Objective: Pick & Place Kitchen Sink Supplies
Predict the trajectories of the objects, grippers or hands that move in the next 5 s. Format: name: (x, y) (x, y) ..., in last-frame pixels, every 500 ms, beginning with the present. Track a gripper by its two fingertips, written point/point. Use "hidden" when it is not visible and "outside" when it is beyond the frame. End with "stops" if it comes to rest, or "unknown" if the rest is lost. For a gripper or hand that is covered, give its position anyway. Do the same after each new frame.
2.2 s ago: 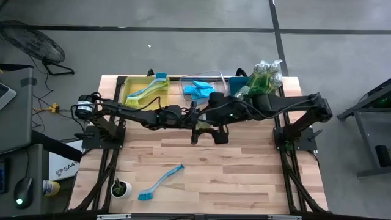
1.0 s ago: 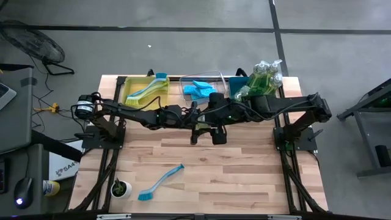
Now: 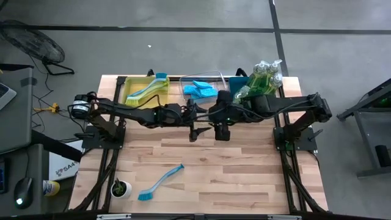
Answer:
green soap pump bottle: (208, 116) (220, 104) (231, 92) (243, 79) stops
robot's left gripper: (210, 112)/(212, 128) (203, 110)/(206, 125) (203, 110)/(206, 125) (203, 110)/(206, 125) (203, 110)/(206, 125) (203, 110)/(206, 125) (203, 110)/(206, 125) (194, 108)/(199, 122) (176, 128)/(180, 142) (160, 144)/(166, 158) (153, 158)/(160, 170)
robot's right gripper: (209, 123)/(210, 110) (224, 94)/(230, 83) (234, 71)/(242, 64) (237, 71)/(245, 66) (239, 76)/(247, 71) (237, 77)/(247, 70) (238, 72)/(250, 65) (245, 69)/(256, 60) (243, 92)/(248, 77) (230, 114)/(233, 97) (226, 128)/(226, 110)

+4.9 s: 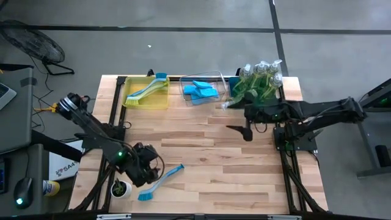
blue dish brush: (159, 183) (159, 183) (159, 183) (159, 183) (159, 183) (159, 183) (159, 183) (159, 183) (161, 180) (166, 174) (164, 150)
robot's left gripper: (154, 155)/(161, 168) (152, 164)/(160, 176) (154, 174)/(161, 186) (154, 181)/(160, 193) (156, 183)/(159, 190) (155, 185)/(157, 189) (155, 186)/(156, 187) (156, 184)/(157, 186) (158, 181)/(159, 183) (165, 172)/(165, 173) (162, 156)/(163, 158)
robot's right gripper: (226, 125)/(227, 107) (229, 137)/(228, 119) (234, 146)/(233, 129) (242, 142)/(242, 126) (246, 138)/(247, 121) (252, 133)/(253, 117) (250, 135)/(251, 119) (246, 131)/(247, 116) (244, 128)/(245, 116) (243, 123)/(243, 122) (244, 119)/(245, 117)

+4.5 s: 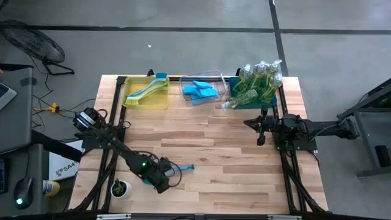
blue dish brush: (166, 174) (164, 150) (162, 125) (156, 103) (143, 96) (143, 91) stops
robot's left gripper: (165, 172)/(165, 173) (162, 156)/(163, 158) (154, 129)/(155, 130) (149, 102)/(151, 104) (140, 100)/(142, 101) (136, 90)/(137, 91) (138, 92)/(139, 93) (137, 90)/(139, 92) (139, 89)/(141, 92) (144, 90)/(147, 94) (173, 93)/(175, 101)

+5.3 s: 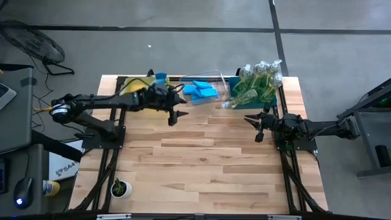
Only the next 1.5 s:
robot's left gripper: (186, 102)/(188, 112) (171, 113)/(171, 123) (159, 114)/(159, 124) (156, 122)/(155, 132)

